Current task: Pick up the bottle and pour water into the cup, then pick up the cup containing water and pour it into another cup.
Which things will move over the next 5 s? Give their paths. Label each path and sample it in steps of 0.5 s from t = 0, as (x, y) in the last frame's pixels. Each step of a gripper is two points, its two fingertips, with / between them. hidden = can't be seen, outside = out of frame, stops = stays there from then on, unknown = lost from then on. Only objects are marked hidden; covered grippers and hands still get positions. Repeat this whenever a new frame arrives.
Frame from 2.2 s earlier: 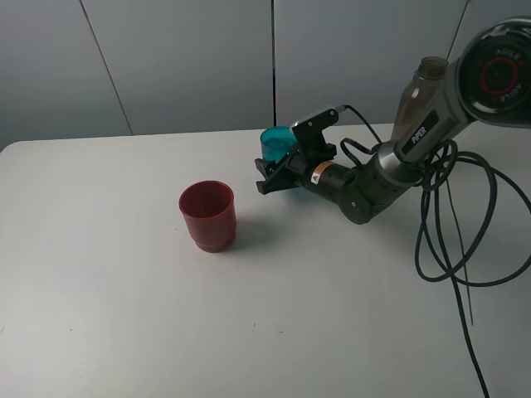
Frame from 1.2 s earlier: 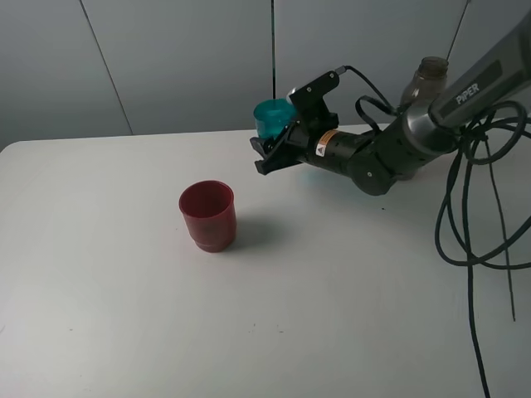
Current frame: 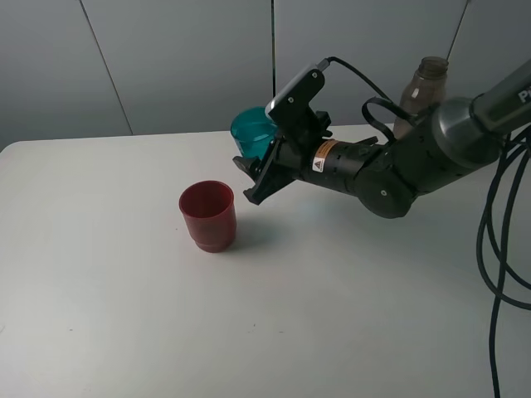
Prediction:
teal translucent cup: (262, 141) (255, 123) (255, 121) (251, 126) (244, 135) (239, 143) (237, 146) (239, 144) (237, 144) (235, 144) (228, 148)
black robot gripper: (235, 160)/(265, 132) (229, 142)/(260, 114) (228, 140)/(259, 113) (226, 145)/(255, 118) (220, 155)/(247, 126) (221, 163)/(242, 131) (225, 167)/(235, 131) (232, 167)/(234, 127) (235, 167)/(230, 126) (235, 166)/(227, 125) (233, 168)/(218, 126)

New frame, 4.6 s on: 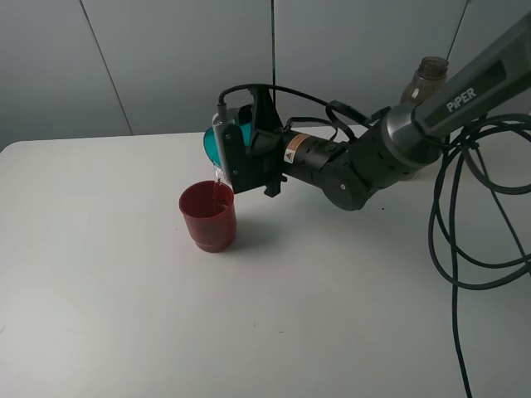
teal translucent cup: (234, 144) (226, 149) (218, 141) (211, 134) (213, 126) (221, 116) (232, 108) (284, 127) (333, 145) (332, 154) (331, 163)
black robot gripper: (236, 166)/(226, 124) (232, 168)/(215, 127) (228, 158)/(205, 114) (224, 149)/(198, 101) (222, 144)/(203, 97) (218, 138)/(216, 94) (218, 134)/(232, 93) (263, 145)/(287, 118) (304, 156)/(338, 141) (305, 163)/(338, 149) (305, 170)/(338, 158)

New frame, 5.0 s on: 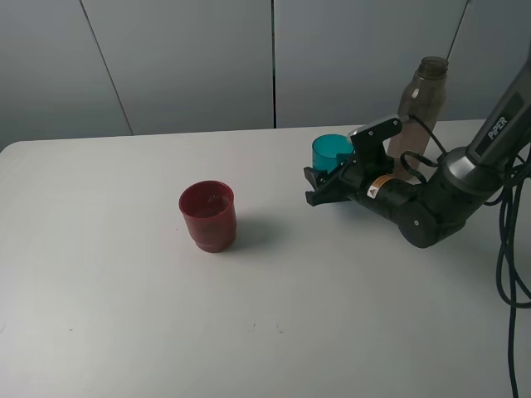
black robot gripper: (305, 171)/(338, 158) (303, 179)/(343, 164) (319, 192)/(365, 175) (387, 169)/(426, 155) outside outside outside outside outside outside outside

